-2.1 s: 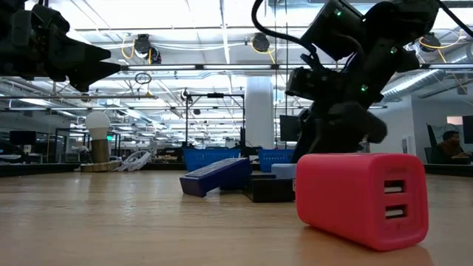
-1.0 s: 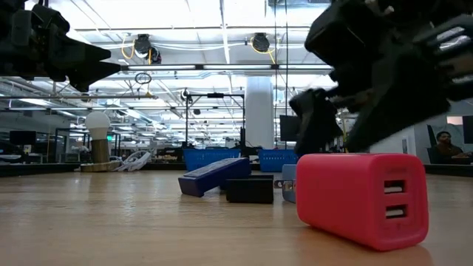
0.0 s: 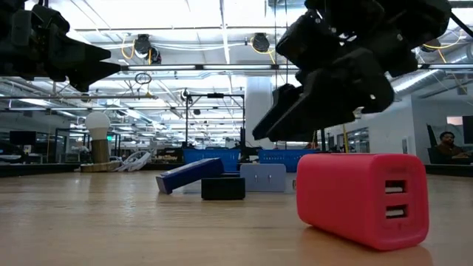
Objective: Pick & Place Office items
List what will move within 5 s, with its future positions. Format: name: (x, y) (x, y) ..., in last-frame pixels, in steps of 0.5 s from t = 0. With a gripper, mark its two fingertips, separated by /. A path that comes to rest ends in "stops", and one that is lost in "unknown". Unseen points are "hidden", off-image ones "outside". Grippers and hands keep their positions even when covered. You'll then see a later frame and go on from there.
pale blue charger: (263, 178) (253, 174) (257, 172) (255, 173) (256, 174) (266, 172) (270, 171) stops
long dark blue box: (190, 175) (177, 175) stops
robot's right gripper: (266, 125)/(255, 126) (262, 152)/(266, 143) (271, 157)/(280, 151) (252, 125)/(253, 125) (248, 147)/(253, 145) (277, 158)/(280, 149) (274, 151)/(270, 148) (274, 158)/(268, 157) (282, 170)/(276, 167) stops

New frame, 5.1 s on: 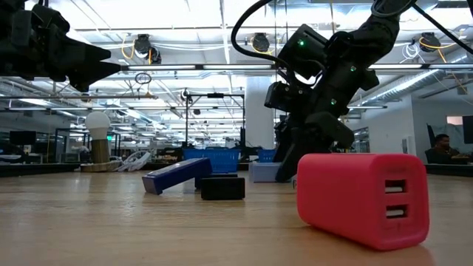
pale blue charger: (271, 172) (271, 172) (266, 163) (265, 121) (271, 96) (280, 97) (286, 113) (291, 132) hidden hidden hidden
robot's right gripper: (280, 169)/(273, 166) (279, 169)/(273, 166) (278, 169)/(272, 165) (266, 119)/(263, 121) (278, 77)/(276, 82) (282, 91)/(285, 95) (292, 108)/(300, 109) (299, 138)/(309, 138) (298, 146)/(307, 145) (294, 144)/(305, 142) (282, 130)/(293, 129)

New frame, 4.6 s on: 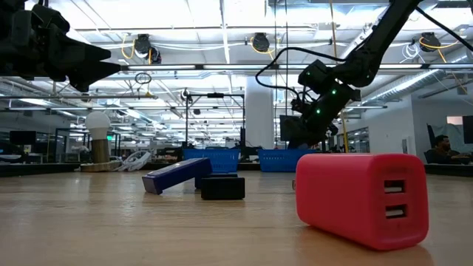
red USB charger: (362, 201) (362, 201) (362, 201) (362, 201) (362, 201) (362, 201) (362, 201) (356, 197) (355, 189) (355, 184) (354, 184)
robot's right gripper: (294, 144)/(305, 142) (276, 122)/(287, 122) (251, 102)/(260, 105) (237, 65)/(242, 76) (257, 2)/(248, 31) outside outside/(308, 0) (337, 124)/(280, 135) (344, 145)/(291, 148) (338, 147)/(296, 148) (337, 147)/(296, 149)

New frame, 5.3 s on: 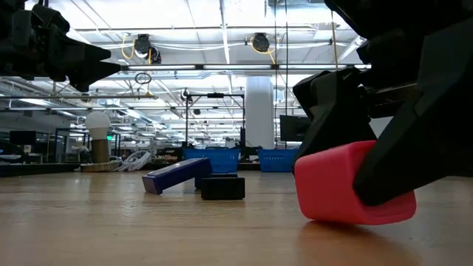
red USB charger: (354, 184) (353, 185) (353, 185) (380, 107) (421, 31) hidden hidden hidden hidden hidden hidden
robot's right gripper: (337, 147)/(296, 149) (337, 148)/(295, 149) (336, 148)/(296, 149) (349, 82)/(306, 101) outside/(324, 9) outside outside outside outside outside outside

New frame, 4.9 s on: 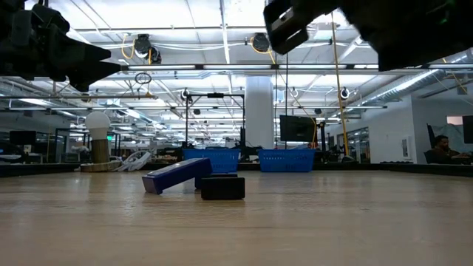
red USB charger: hidden (242, 7) (238, 48) (234, 92) (248, 124) (271, 141) (274, 144) (273, 145) stops
robot's right gripper: outside outside (222, 24)/(217, 40) (217, 90)/(224, 96) (246, 121)/(254, 123) (269, 137)/(277, 137) (273, 142)/(281, 142) (271, 143)/(281, 143) (269, 112)/(280, 114) (305, 53)/(307, 64) (343, 54)/(343, 64)

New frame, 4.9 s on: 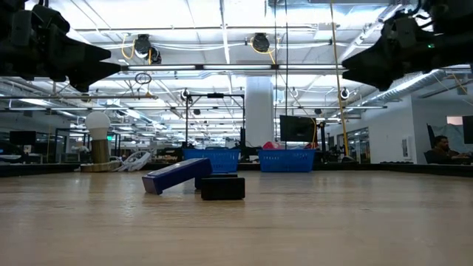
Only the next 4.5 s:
robot's left gripper: (121, 67)/(111, 54) (120, 54)/(110, 35) (122, 62)/(114, 39) (131, 111)/(122, 89) (163, 125)/(158, 113) (165, 143)/(159, 133) (167, 146)/(169, 137) (167, 153)/(170, 151) (168, 143)/(170, 140) (171, 168)/(174, 171)
robot's right gripper: (341, 55)/(341, 65) (351, 73)/(350, 80) (352, 86)/(352, 92) stops

